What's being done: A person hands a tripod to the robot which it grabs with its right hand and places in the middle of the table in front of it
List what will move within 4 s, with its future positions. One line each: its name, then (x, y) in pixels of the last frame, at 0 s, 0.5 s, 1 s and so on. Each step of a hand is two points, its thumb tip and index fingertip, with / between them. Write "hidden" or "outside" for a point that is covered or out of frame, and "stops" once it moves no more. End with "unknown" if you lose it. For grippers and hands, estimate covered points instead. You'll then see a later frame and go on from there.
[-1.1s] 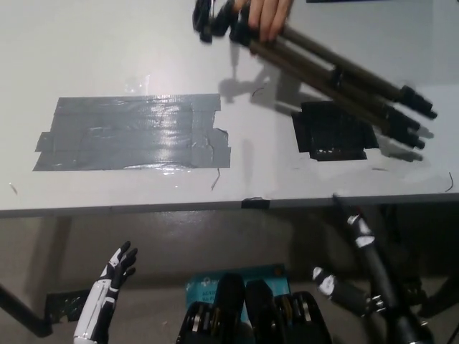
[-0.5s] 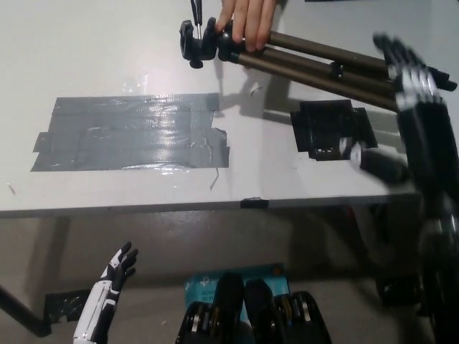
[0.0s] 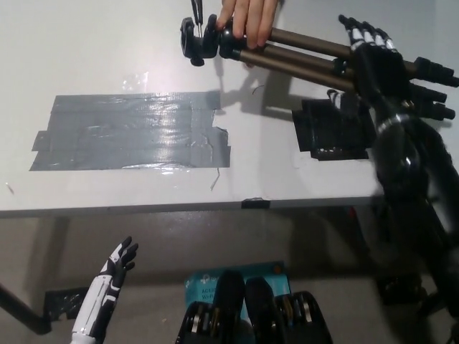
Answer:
bronze and black folded tripod: (321, 64) (313, 66) (309, 74) (320, 68) (344, 49) (337, 83) (328, 125) stops
left robot hand: (120, 245)/(131, 237) (125, 238)/(135, 231) (125, 236)/(136, 229) (125, 235)/(136, 228) (127, 229)/(137, 221) (128, 230)/(138, 222) (128, 231)/(138, 224) stops
right robot hand: (330, 92)/(341, 17) (324, 88)/(323, 32) (320, 96)/(322, 39) (326, 87)/(330, 32) (336, 66)/(341, 13) (327, 107)/(326, 54) (313, 153)/(311, 94) (303, 130)/(305, 57) (310, 80)/(347, 0)
human hand: (249, 66)/(219, 27) (248, 68)/(224, 27) (250, 72)/(227, 28) (257, 30)/(227, 3) outside outside outside outside outside

